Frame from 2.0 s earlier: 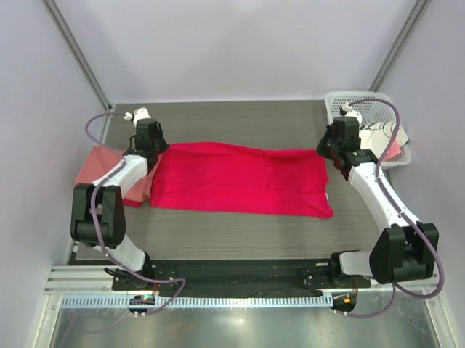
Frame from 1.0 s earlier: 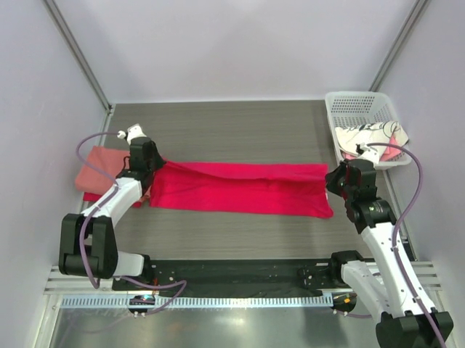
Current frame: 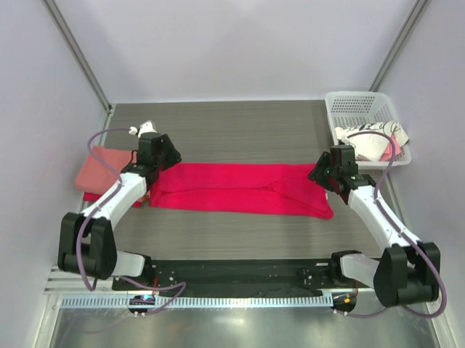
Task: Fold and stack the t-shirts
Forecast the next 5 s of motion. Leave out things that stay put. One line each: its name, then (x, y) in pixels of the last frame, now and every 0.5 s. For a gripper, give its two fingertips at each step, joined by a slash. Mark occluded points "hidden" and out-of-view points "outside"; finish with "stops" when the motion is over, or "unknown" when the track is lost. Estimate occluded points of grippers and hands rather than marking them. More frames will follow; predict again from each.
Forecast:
bright red t-shirt: (241, 189) (241, 189) (246, 185) stops
robot's left gripper: (167, 160)/(178, 154) (172, 169)/(183, 164) (175, 180)/(185, 176) (184, 208)/(195, 204) (196, 173)/(211, 168) (243, 158)/(256, 156) (267, 161)/(278, 158) stops
robot's right gripper: (309, 176)/(319, 181) (312, 177)/(319, 181) (308, 161)/(314, 164) (294, 134)/(302, 138) (290, 140)/(301, 144) (287, 154)/(296, 156) (286, 164)/(288, 164) (291, 181)/(293, 181) (290, 169)/(297, 171) (304, 183)/(304, 184) (312, 190)/(314, 191)

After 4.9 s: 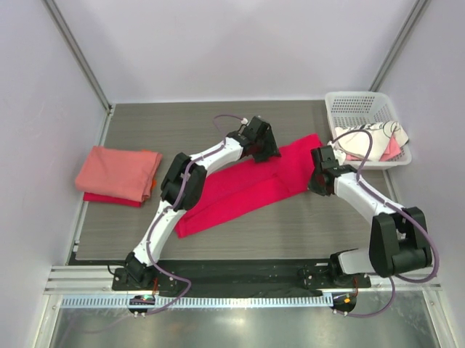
bright red t-shirt: (249, 186) (244, 187) (235, 163) (235, 163) (235, 163) (235, 164) (240, 168) (240, 168) (243, 166) (245, 152) (246, 144)
robot's left gripper: (268, 160)/(279, 156) (237, 160)/(258, 153) (192, 188)/(216, 183) (182, 213)/(206, 210) (180, 216)/(203, 211) (179, 217)/(201, 212) (197, 231)/(213, 226) (207, 229)/(207, 229) (213, 215)/(213, 215) (221, 168)/(221, 167) (221, 145)/(222, 145)
robot's right gripper: (312, 190)/(314, 191) (305, 179)/(306, 180) (267, 126)/(277, 131) (263, 167)/(272, 170) (239, 221)/(249, 223) (238, 230)/(238, 230) (253, 234)/(256, 235) (252, 235)/(254, 236) (262, 227)/(262, 227) (268, 176)/(268, 176) (267, 155)/(267, 155)

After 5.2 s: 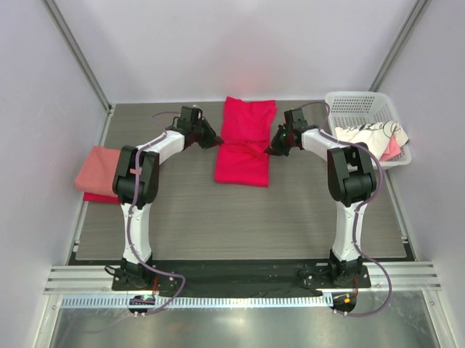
bright red t-shirt: (246, 142) (246, 141) (246, 141) (246, 141) (246, 138) (245, 142) (243, 161) stops
robot's left gripper: (223, 141)/(223, 141) (214, 147)/(229, 134) (206, 169)/(222, 159) (214, 183)/(226, 176) (222, 180)/(222, 179) (217, 157)/(218, 157) (218, 187)/(218, 187) (214, 159)/(214, 159) (220, 142)/(222, 140) (208, 152)/(224, 140) (189, 161)/(210, 152)
robot's right gripper: (267, 152)/(267, 152) (267, 144)/(276, 150) (273, 170)/(281, 175) (262, 181)/(270, 186) (264, 184)/(264, 185) (267, 153)/(267, 154) (276, 184)/(276, 184) (269, 152)/(270, 152) (266, 136)/(272, 139) (269, 144)/(282, 150) (261, 145)/(276, 151)

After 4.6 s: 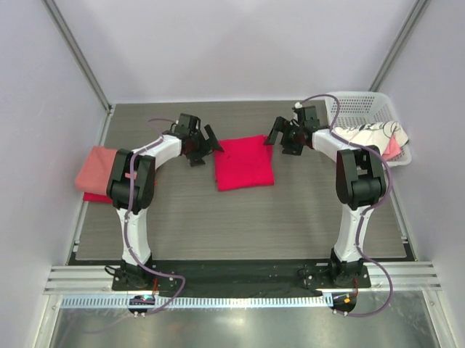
stack of folded salmon and red shirts: (118, 175) (118, 175) (118, 175) (117, 175) (126, 174) (152, 170) stops
robot's left gripper: (206, 162)/(223, 150) (183, 163)/(204, 156) (161, 169)/(182, 166) (147, 176)/(157, 177) (156, 176)/(157, 176) (184, 161)/(200, 163) (207, 149)/(225, 145) (214, 154)/(227, 148) (211, 151)/(223, 143) (211, 148)/(222, 142) (219, 145)/(219, 145)
robot's right gripper: (265, 144)/(282, 152) (259, 144)/(272, 149) (257, 145)/(263, 148) (257, 146)/(262, 148) (259, 148)/(261, 149) (262, 144)/(270, 150) (263, 143)/(273, 149) (258, 142)/(266, 147) (257, 141)/(263, 145) (258, 141)/(263, 145) (258, 144)/(258, 144)

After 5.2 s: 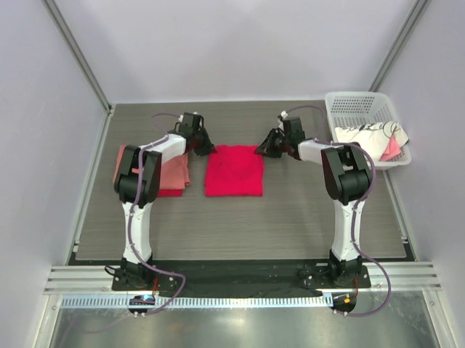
bright red t-shirt: (234, 171) (223, 180) (185, 179) (144, 177) (143, 169) (146, 161) (148, 163) stops
robot's left gripper: (216, 151)/(216, 151) (201, 162)/(201, 162) (152, 156)/(152, 156) (108, 155)/(109, 155) (113, 149)/(113, 149) (118, 141)/(123, 134) (101, 142)/(118, 123) (120, 143)/(134, 123) (133, 172)/(137, 151) (145, 141)/(157, 123) (188, 156)/(209, 147)
robot's right gripper: (255, 153)/(256, 153) (242, 157)/(242, 157) (210, 161)/(211, 161) (168, 157)/(169, 157) (163, 150)/(164, 150) (170, 135)/(172, 135) (183, 142)/(199, 144) (191, 129)/(204, 130) (204, 147)/(212, 149) (213, 143)/(223, 145) (251, 148)/(264, 152)

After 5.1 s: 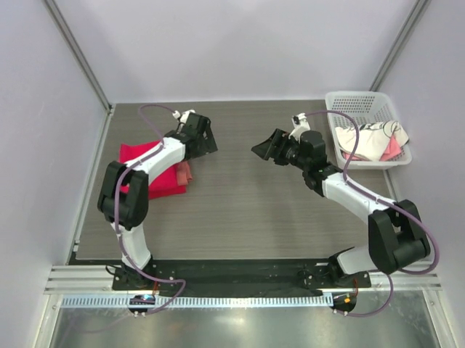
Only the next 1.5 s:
bright red t-shirt: (148, 166) (145, 166) (129, 169) (109, 173)
stack of folded salmon and red shirts: (155, 170) (151, 171) (135, 174) (116, 177)
robot's left gripper: (190, 156)/(211, 149) (188, 172)/(209, 169) (159, 180)/(177, 168) (172, 182)/(194, 173)
robot's right gripper: (253, 149)/(266, 152) (262, 157)/(275, 160) (272, 165)/(288, 169) (301, 168)/(324, 177)

